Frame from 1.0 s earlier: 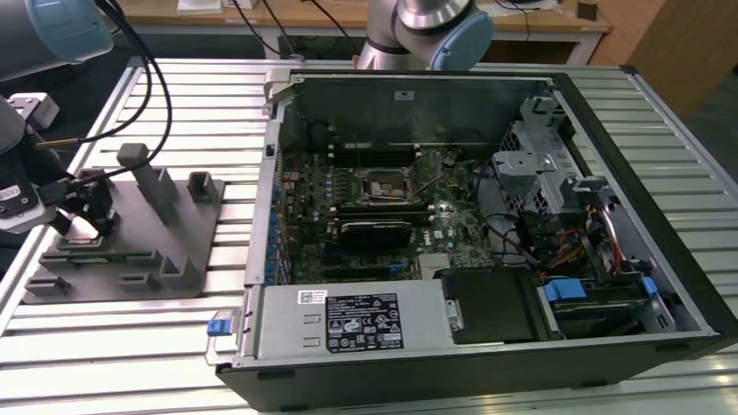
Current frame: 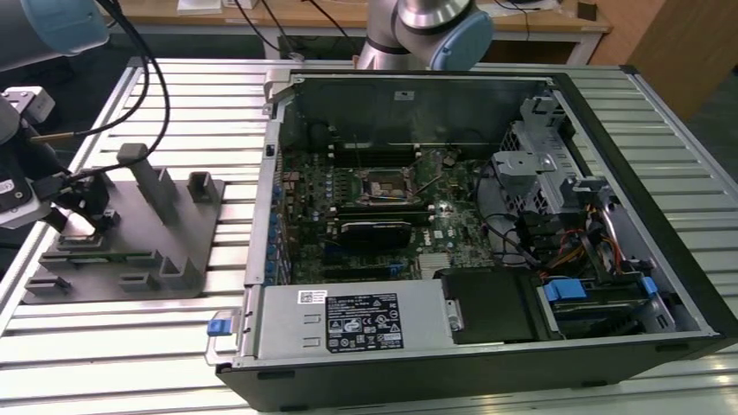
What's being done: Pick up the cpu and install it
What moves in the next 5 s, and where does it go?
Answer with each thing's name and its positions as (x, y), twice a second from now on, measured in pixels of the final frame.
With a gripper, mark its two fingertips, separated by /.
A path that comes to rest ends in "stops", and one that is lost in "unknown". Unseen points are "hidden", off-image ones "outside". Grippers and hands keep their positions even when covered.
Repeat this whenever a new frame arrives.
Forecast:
silver CPU chip: (77, 226) (72, 220) (67, 215) (63, 210) (58, 206) (54, 201) (49, 196) (44, 190) (39, 185) (34, 181) (29, 176)
gripper: (113, 233)/(82, 235) (109, 229)/(77, 230) (105, 225)/(73, 226) (101, 220)/(69, 222) (97, 216)/(64, 218) (93, 211)/(60, 213) (89, 206)/(55, 208) (84, 201)/(50, 203) (81, 196)/(45, 198) (77, 192)/(41, 194) (74, 188)/(37, 190)

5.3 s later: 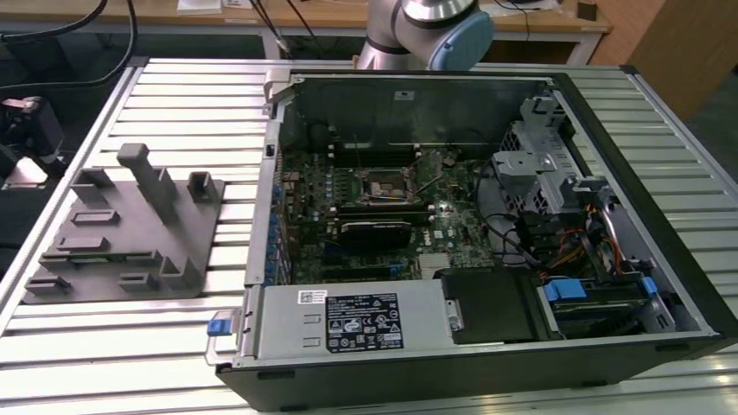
silver CPU chip: (26, 173) (24, 170) (20, 165) (16, 160) (10, 153) (5, 146) (2, 140) (1, 136) hidden hidden hidden
gripper: (72, 186)/(35, 188) (69, 183)/(32, 185) (66, 180)/(29, 182) (61, 174)/(23, 176) (57, 169)/(18, 171) (51, 163)/(12, 165) (45, 156)/(5, 158) (38, 147)/outside (32, 140)/outside (28, 135)/outside (25, 131)/outside

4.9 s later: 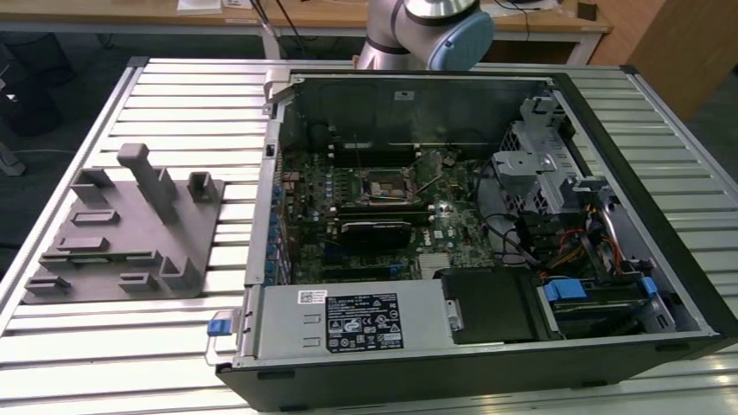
silver CPU chip: hidden hidden hidden hidden hidden (1, 112) (3, 111) (6, 111) (12, 111) (18, 111) (25, 111)
gripper: (25, 132)/outside (25, 131)/outside (26, 131)/outside (29, 131)/outside (36, 131)/outside (43, 131)/(0, 133) (48, 131)/(6, 133) (54, 131)/(11, 133) (61, 131)/(18, 133) (68, 130)/(26, 133) (76, 130)/(34, 133)

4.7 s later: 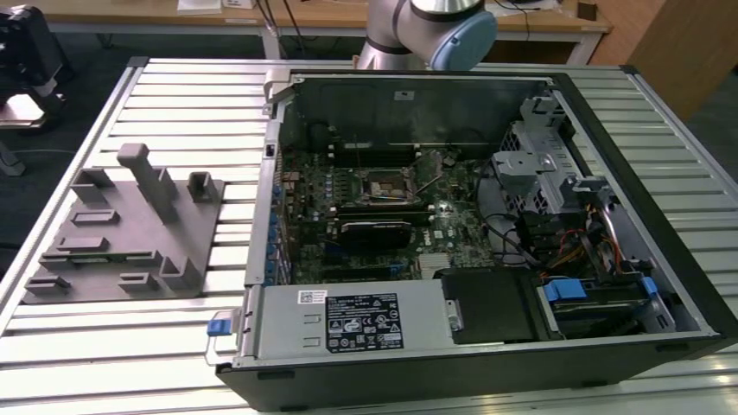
silver CPU chip: (21, 111) (28, 111) (36, 111) (43, 111) (50, 111) (57, 111) (63, 111) (67, 111) (72, 111) (77, 111) (81, 111)
gripper: (71, 130)/(29, 133) (79, 130)/(37, 133) (86, 130)/(44, 132) (93, 130)/(51, 132) (99, 130)/(57, 132) (105, 130)/(63, 132) (110, 129)/(68, 132) (114, 129)/(72, 132) (119, 129)/(76, 132) (122, 129)/(80, 132) (126, 129)/(84, 132)

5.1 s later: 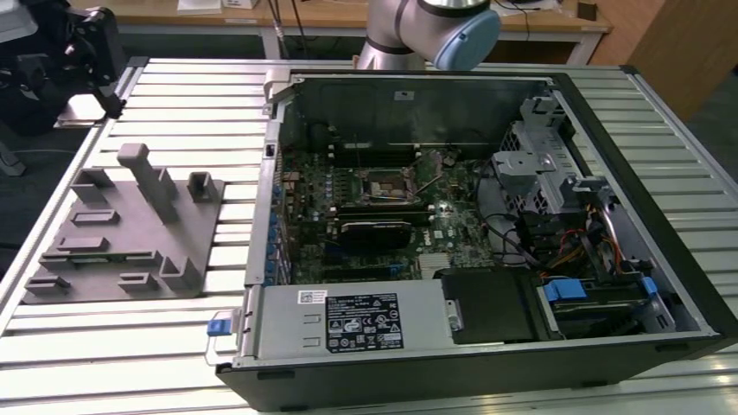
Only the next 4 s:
silver CPU chip: (82, 111) (87, 111) (93, 111) (98, 111) (105, 110) (112, 110) (119, 110) (128, 110) (138, 109)
gripper: (127, 129)/(85, 132) (132, 129)/(90, 131) (136, 129)/(95, 131) (141, 129)/(100, 131) (147, 129)/(106, 131) (153, 129)/(111, 131) (160, 129)/(118, 131) (168, 128)/(127, 131) (178, 128)/(137, 131)

